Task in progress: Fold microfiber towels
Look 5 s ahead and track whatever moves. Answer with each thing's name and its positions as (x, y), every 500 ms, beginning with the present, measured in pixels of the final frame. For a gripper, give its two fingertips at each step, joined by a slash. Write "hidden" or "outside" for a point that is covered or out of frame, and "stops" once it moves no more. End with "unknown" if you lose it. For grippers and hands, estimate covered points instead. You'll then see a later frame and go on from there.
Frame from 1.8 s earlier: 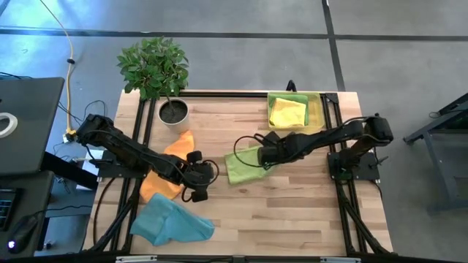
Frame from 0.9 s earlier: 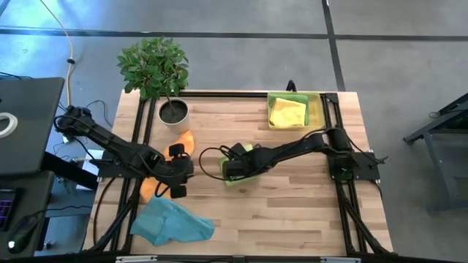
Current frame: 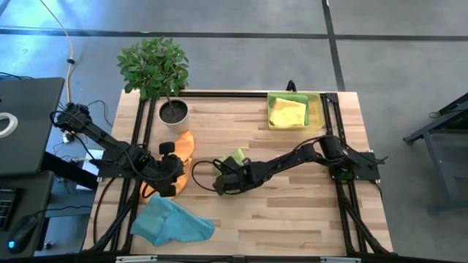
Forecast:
light green towel: (233, 169) (233, 169) (235, 174) (235, 175) (235, 175) (235, 175) (236, 174) (239, 172) (255, 163) (280, 137) (288, 114)
robot's left gripper: (184, 166)/(184, 173) (181, 175)/(181, 181) (178, 181)/(178, 187) (179, 179)/(179, 185) (180, 177)/(181, 183) (181, 176)/(182, 182) (181, 176)/(183, 182) (182, 174)/(183, 180) (182, 175)/(183, 181) (183, 172)/(184, 178) (185, 166)/(187, 172)
robot's right gripper: (223, 175)/(227, 171) (234, 176)/(237, 169) (242, 188)/(245, 181) (265, 160)/(268, 153) (252, 167)/(256, 162) (244, 165)/(250, 158) (243, 166)/(249, 160) (246, 164)/(247, 164) (263, 154)/(263, 153) (289, 124)/(289, 124) (288, 103)/(288, 103)

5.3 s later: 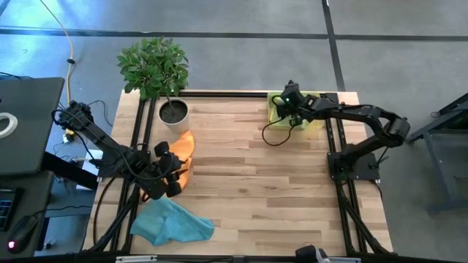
orange towel: (170, 169) (170, 169) (170, 169) (170, 169) (170, 169) (173, 169) (179, 170) (188, 171) (210, 172) (230, 171) (240, 170)
blue towel: (170, 222) (170, 222) (170, 222) (170, 222) (170, 222) (171, 222) (171, 222) (172, 222) (178, 220) (184, 218) (186, 218)
robot's left gripper: (186, 163)/(188, 169) (187, 159)/(189, 165) (188, 156)/(190, 162) (187, 164)/(189, 169) (176, 165)/(178, 170) (162, 158)/(165, 163) (169, 162)/(172, 165) (189, 167)/(192, 171) (210, 165)/(213, 169) (232, 161)/(234, 165) (250, 160)/(251, 165)
robot's right gripper: (286, 102)/(286, 102) (283, 101)/(283, 100) (288, 92)/(289, 87) (263, 119)/(266, 114) (250, 165)/(252, 160) (251, 179)/(252, 173) (250, 179)/(251, 173) (249, 179)/(250, 172) (249, 177)/(250, 171) (252, 179)/(252, 173) (268, 181)/(267, 175)

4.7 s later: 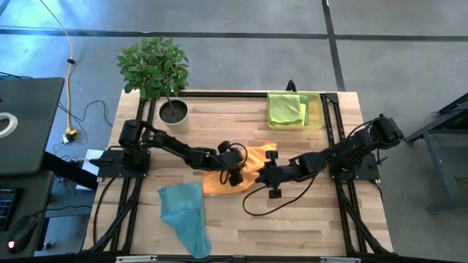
orange towel: (238, 171) (241, 170) (241, 170) (241, 170) (241, 171) (240, 171) (240, 171) (239, 167) (235, 158) (234, 148) (237, 138)
robot's left gripper: (241, 160)/(243, 165) (252, 169)/(253, 174) (237, 195)/(235, 200) (218, 187)/(218, 192) (212, 191)/(211, 196) (209, 191)/(208, 197) (209, 191)/(209, 191) (205, 160)/(205, 160) (202, 135)/(202, 135) (201, 121)/(201, 121) (199, 96)/(199, 96)
robot's right gripper: (259, 179)/(258, 172) (267, 181)/(266, 175) (266, 178)/(264, 172) (266, 177)/(266, 177) (266, 177)/(266, 177) (266, 178)/(266, 178) (266, 180)/(266, 180) (274, 160)/(274, 160) (276, 137)/(276, 137) (275, 121)/(275, 121) (283, 94)/(283, 94)

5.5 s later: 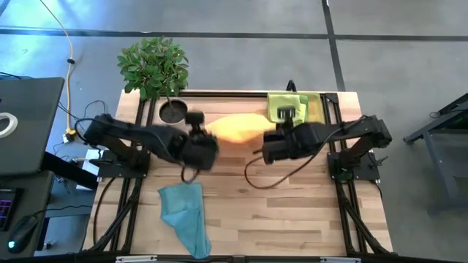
orange towel: (240, 129) (241, 156) (240, 168) (239, 162) (240, 158) (241, 156) (241, 157) (241, 158) (241, 163) (245, 182) (244, 186)
robot's left gripper: (210, 133)/(210, 133) (215, 189)/(215, 189) (215, 207)/(215, 207) (211, 170)/(211, 170) (207, 149)/(207, 149) (210, 140)/(210, 140) (206, 134)/(206, 138) (210, 150)/(210, 154) (216, 166)/(216, 170) (222, 199)/(222, 202) (218, 197)/(217, 200)
robot's right gripper: (278, 125)/(278, 125) (285, 180)/(285, 180) (282, 196)/(282, 196) (271, 160)/(271, 160) (268, 141)/(268, 141) (267, 134)/(267, 134) (267, 137)/(268, 130) (263, 153)/(264, 148) (267, 169)/(267, 164) (279, 168)/(280, 164) (281, 172)/(284, 168)

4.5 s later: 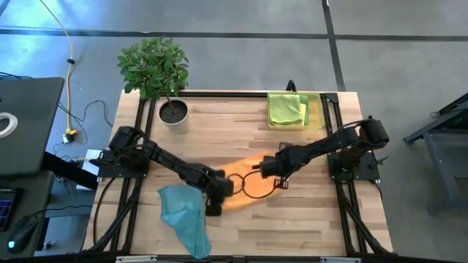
orange towel: (245, 182) (244, 186) (243, 186) (243, 186) (243, 186) (253, 184) (268, 176) (264, 179) (260, 182) (256, 183) (255, 183)
robot's left gripper: (222, 199)/(222, 202) (218, 197)/(217, 200) (200, 198)/(199, 201) (192, 193)/(192, 196) (189, 188)/(189, 191) (187, 186)/(187, 189) (187, 186)/(186, 189) (186, 185)/(185, 189) (184, 183)/(183, 187) stops
robot's right gripper: (279, 168)/(280, 164) (281, 172)/(284, 168) (269, 174)/(276, 168) (268, 177)/(275, 170) (270, 174)/(272, 173) (280, 171)/(280, 171) (293, 158)/(293, 158) (280, 172)/(280, 172) (258, 185)/(258, 185) (248, 188)/(248, 188) (245, 189)/(251, 183)

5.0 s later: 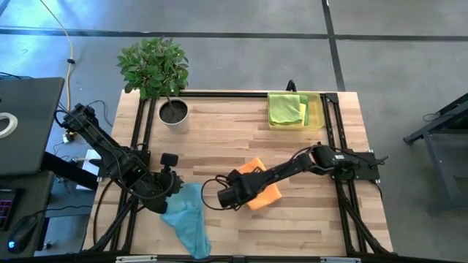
orange towel: (255, 183) (255, 183) (255, 183) (255, 183) (255, 181) (257, 173) (258, 166) stops
robot's right gripper: (244, 190)/(249, 185) (259, 183)/(263, 176) (267, 183)/(270, 177) (236, 166)/(239, 161) (256, 189)/(260, 184) (265, 196)/(269, 191) (280, 166)/(282, 160) (284, 168)/(288, 164) (277, 169)/(286, 166) (272, 166)/(280, 164) (275, 161)/(276, 161)

